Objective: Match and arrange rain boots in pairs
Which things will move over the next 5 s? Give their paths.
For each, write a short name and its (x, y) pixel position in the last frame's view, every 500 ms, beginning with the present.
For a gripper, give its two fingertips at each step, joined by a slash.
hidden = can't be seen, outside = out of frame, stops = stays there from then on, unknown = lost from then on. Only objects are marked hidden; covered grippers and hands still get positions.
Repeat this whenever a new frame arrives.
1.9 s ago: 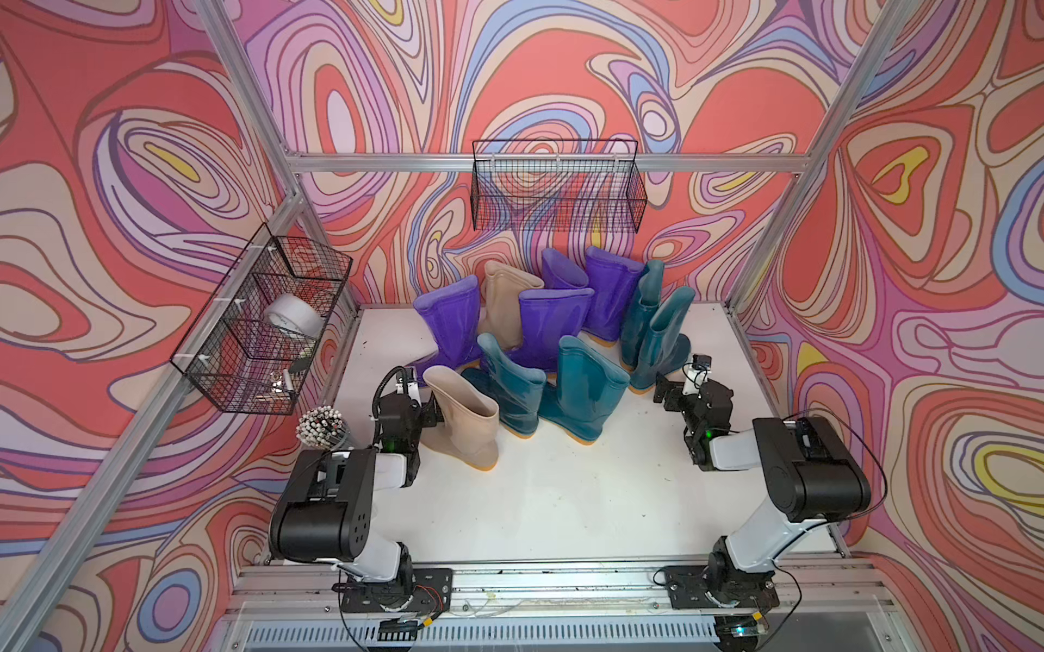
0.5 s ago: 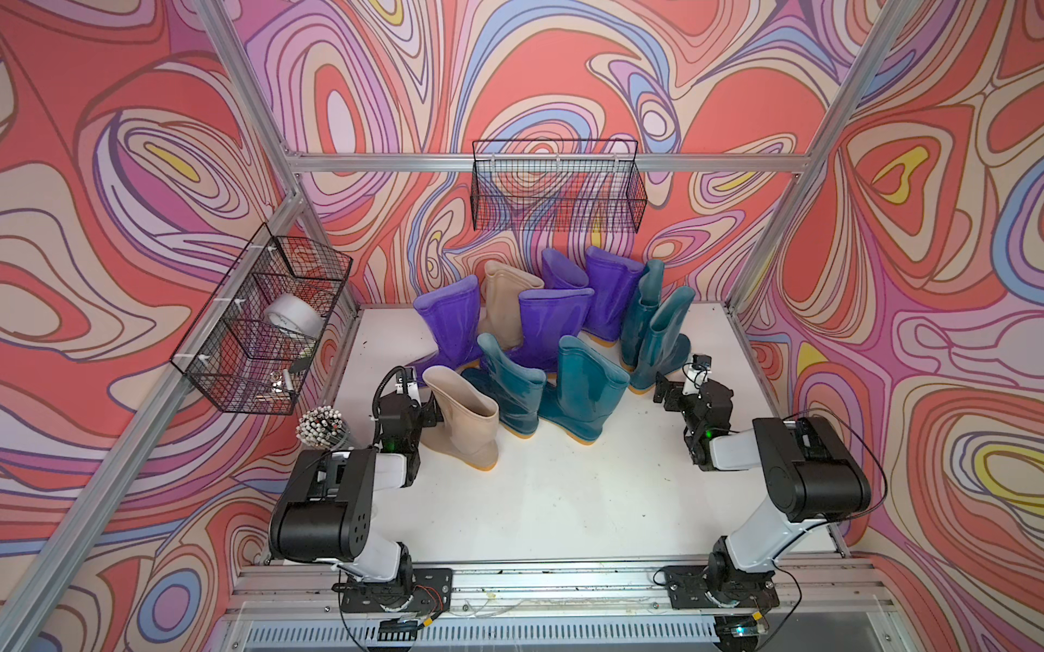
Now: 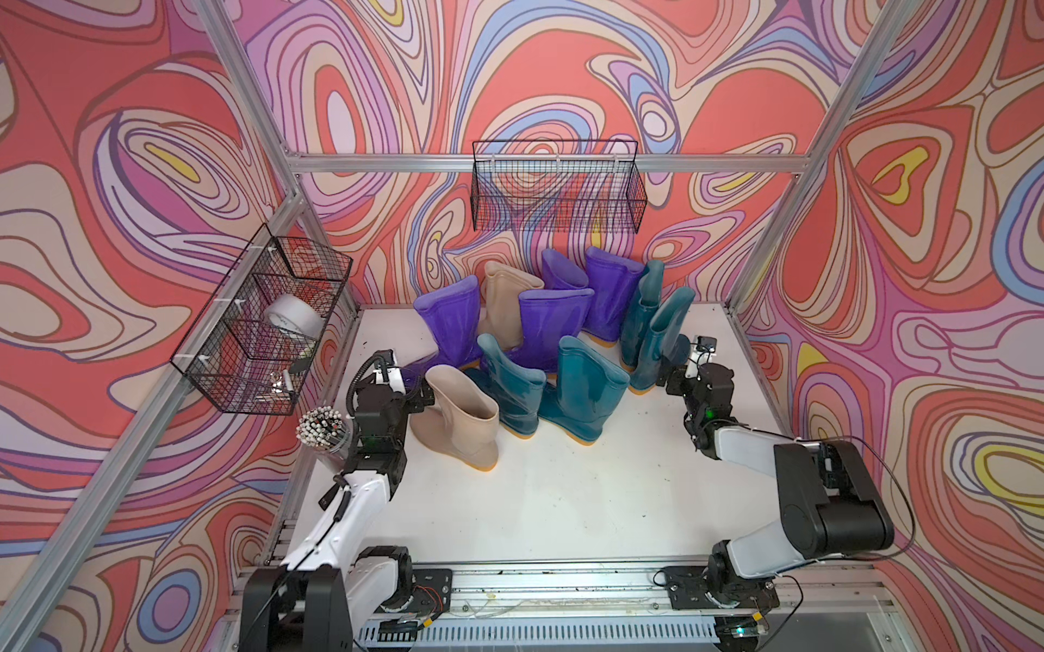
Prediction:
teal rain boot: (661, 341) (661, 341) (661, 341) (661, 341) (661, 341) (665, 349) (699, 378) (710, 387) stops
robot's left gripper: (380, 372)/(424, 368) (342, 372)/(385, 349) (424, 384)/(444, 371) (544, 396)/(576, 405) (531, 396)/(565, 406) (532, 397)/(566, 407) (543, 384)/(579, 395) (548, 388)/(582, 399) (533, 385)/(569, 397) (510, 391)/(547, 401) (502, 393)/(541, 403)
robot's right gripper: (663, 358)/(702, 362) (673, 330)/(702, 346) (666, 342)/(693, 354) (636, 346)/(673, 357) (638, 340)/(673, 346) (666, 344)/(667, 344) (719, 383)/(721, 383) (721, 372)/(760, 381) (685, 316)/(722, 322) (632, 306)/(677, 311) (639, 293)/(679, 302)

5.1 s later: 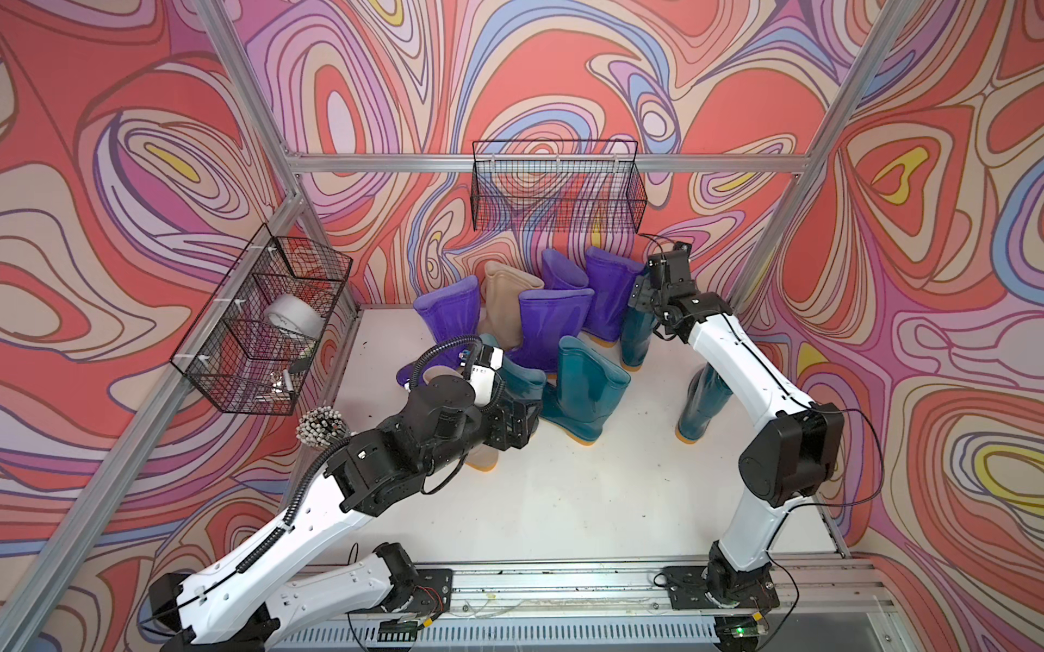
teal rain boot: (711, 388) (711, 388) (711, 388) (711, 388) (711, 388) (713, 388) (721, 390) (734, 391) (742, 391) stops
teal rain boot: (643, 315) (643, 315) (647, 327) (665, 354) (678, 373) (677, 375) (689, 389) (697, 394) stops
robot's left gripper: (502, 393)/(541, 404) (500, 394)/(539, 405) (501, 394)/(541, 406) (503, 394)/(543, 406) (508, 395)/(547, 408) (508, 397)/(547, 410) (511, 398)/(549, 411) (512, 399)/(549, 412) (511, 397)/(549, 410) (500, 390)/(540, 403) (477, 388)/(525, 395)
robot's right gripper: (641, 289)/(679, 298) (650, 293)/(665, 297) (658, 298)/(659, 299) (685, 310)/(687, 310) (692, 350)/(694, 350) (697, 352)/(699, 352) (729, 370)/(731, 371) (735, 370)/(737, 370) (716, 367)/(740, 371) (701, 333)/(734, 340) (587, 356)/(617, 345)

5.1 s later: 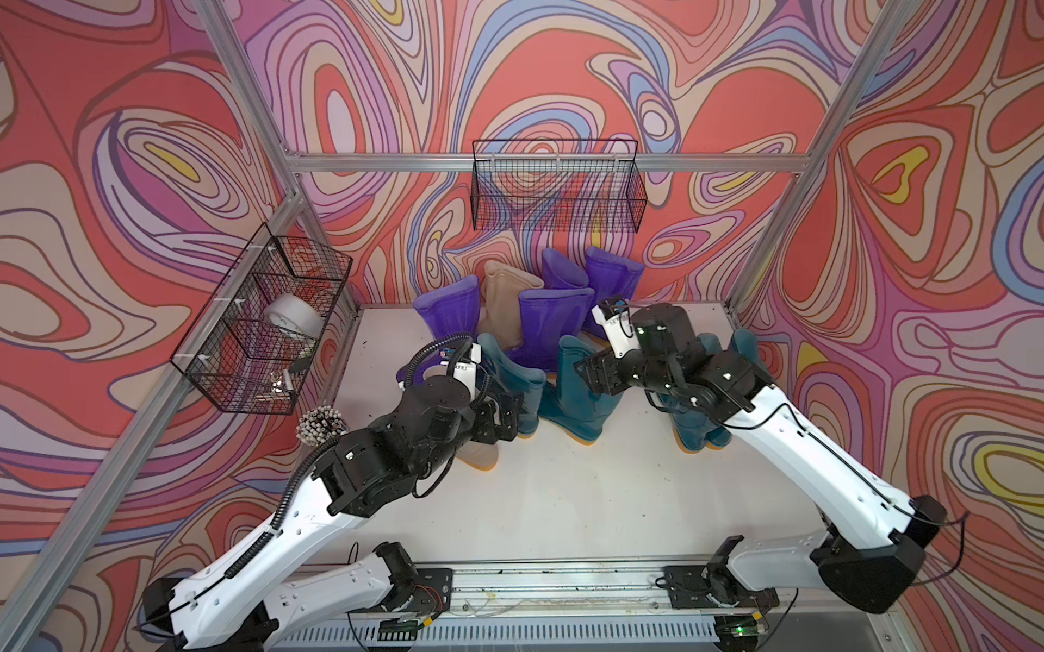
teal rain boot: (582, 391) (582, 391) (582, 391) (585, 396) (589, 404) (612, 401) (635, 397) (653, 395) (658, 400) stops
robot's left gripper: (475, 389)/(523, 395) (465, 388)/(511, 394) (478, 391)/(525, 401) (479, 391)/(526, 403) (476, 390)/(522, 402) (478, 388)/(524, 400) (477, 387)/(524, 400) (479, 386)/(526, 399) (484, 387)/(530, 400) (486, 387)/(532, 399) (425, 375)/(477, 373)
robot's right gripper: (577, 365)/(607, 351) (574, 363)/(605, 343) (574, 367)/(606, 342) (569, 373)/(592, 354) (593, 374)/(594, 373) (647, 365)/(649, 365) (667, 355)/(669, 355) (671, 365)/(673, 365) (673, 371)/(675, 372) (662, 363)/(687, 364) (564, 341)/(594, 327)

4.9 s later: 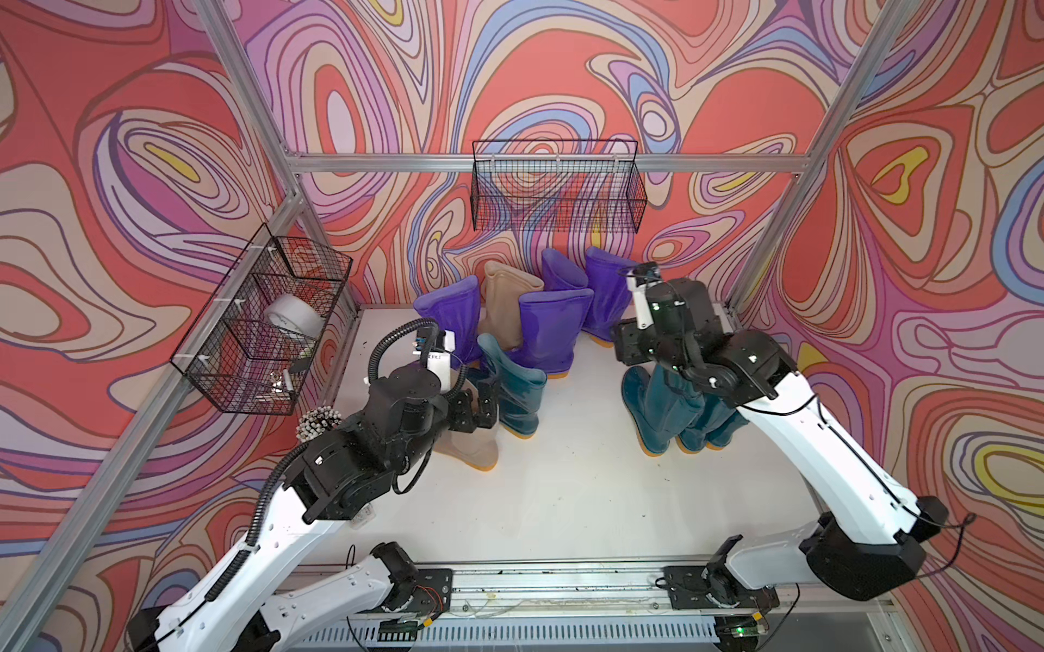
teal rain boot: (509, 386) (509, 386) (509, 386) (515, 390) (537, 389) (562, 384) (568, 383) (586, 389) (596, 390) (605, 391) (616, 392)
robot's left gripper: (450, 374)/(501, 380) (406, 391)/(456, 385) (423, 392)/(471, 388) (429, 392)/(476, 389) (439, 389)/(485, 387) (461, 381)/(504, 378) (472, 380)/(513, 375) stops
robot's right gripper: (612, 329)/(642, 322) (512, 368)/(538, 346) (500, 372)/(523, 352) (507, 366)/(508, 365) (544, 370)/(545, 369) (578, 359)/(580, 358) (592, 356)/(593, 356) (601, 366)/(603, 366) (621, 363)/(623, 363) (621, 368)/(622, 368) (630, 370)/(632, 371)

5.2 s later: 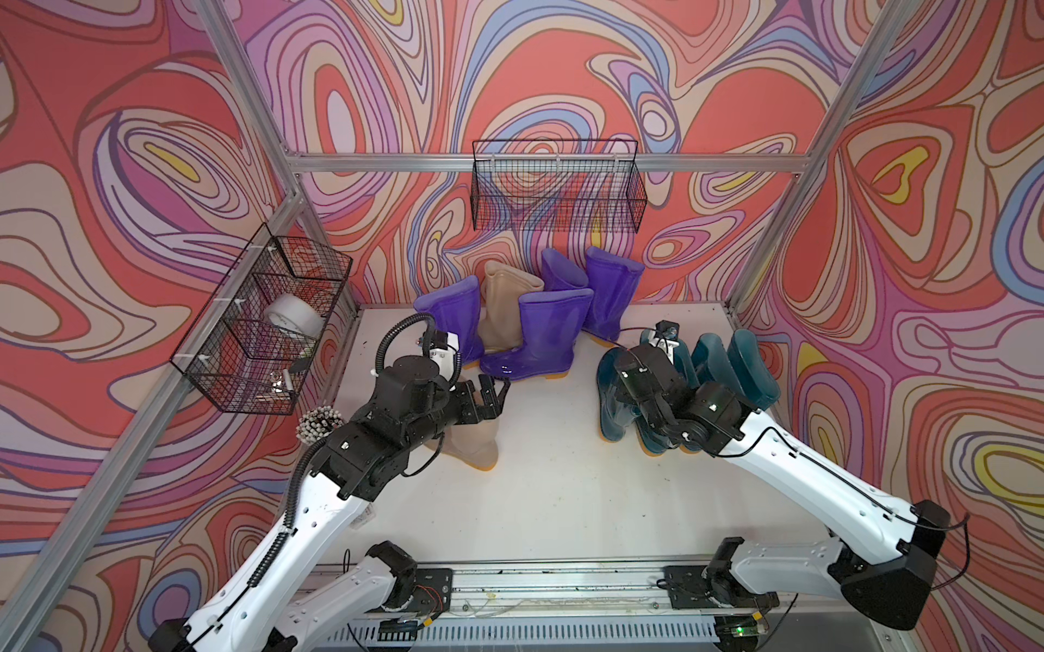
robot's left gripper: (468, 385)/(508, 381) (470, 386)/(510, 381) (469, 386)/(508, 381) (470, 386)/(509, 381) (460, 369)/(504, 364) (405, 373)/(454, 357) (420, 405)/(460, 379) (438, 416)/(472, 380) (435, 410)/(469, 375) (434, 405)/(469, 371) (431, 400)/(466, 367)
robot's right gripper: (636, 369)/(638, 370) (634, 377)/(636, 377) (653, 374)/(655, 374) (639, 371)/(652, 373) (611, 335)/(639, 337) (524, 356)/(551, 342) (521, 337)/(552, 320) (547, 306)/(582, 287) (570, 313)/(601, 287) (562, 316)/(586, 289) (569, 320)/(573, 315)

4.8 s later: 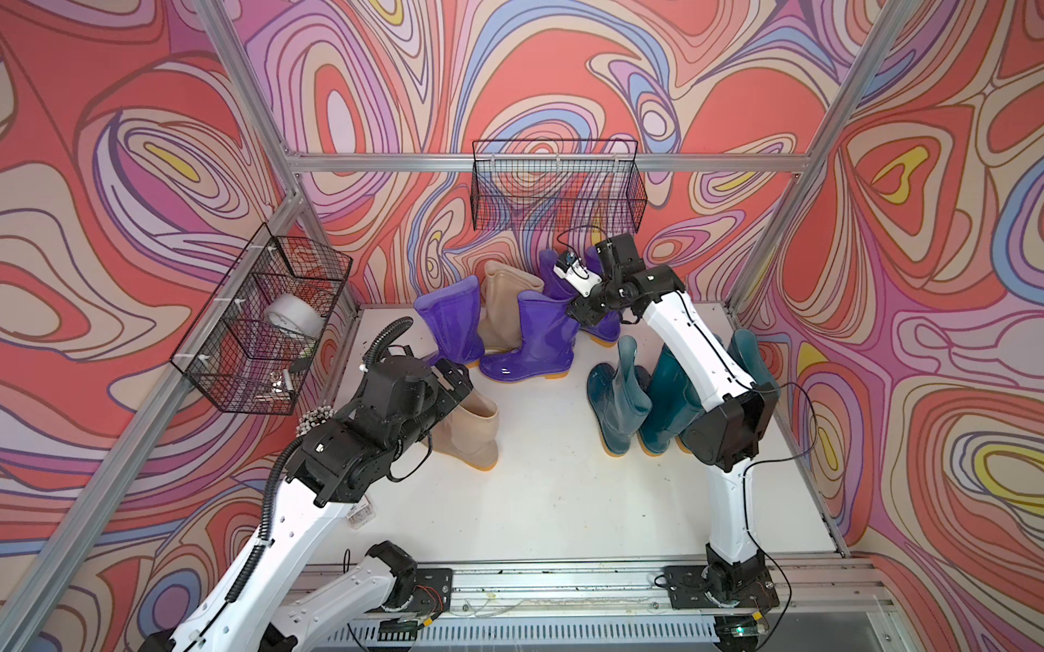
purple rain boot: (538, 339) (532, 346) (520, 383) (539, 397) (558, 412) (558, 418) (545, 418) (532, 419) (513, 410) stops
robot's left gripper: (431, 402)/(466, 368) (430, 398)/(465, 366) (420, 400)/(454, 369) (417, 400)/(452, 370) (419, 399)/(454, 370) (424, 400)/(460, 372) (426, 400)/(463, 374) (423, 399)/(462, 375) (421, 398)/(459, 374) (411, 378)/(451, 350) (418, 298)/(468, 299)
robot's right gripper: (566, 314)/(581, 297) (553, 330)/(554, 329) (547, 346)/(548, 345) (548, 386)/(561, 379) (544, 384)/(580, 359) (554, 404)/(583, 365) (564, 401)/(580, 379) (547, 390)/(549, 389) (505, 376)/(510, 376) (494, 356)/(518, 351) (544, 340)/(571, 331)

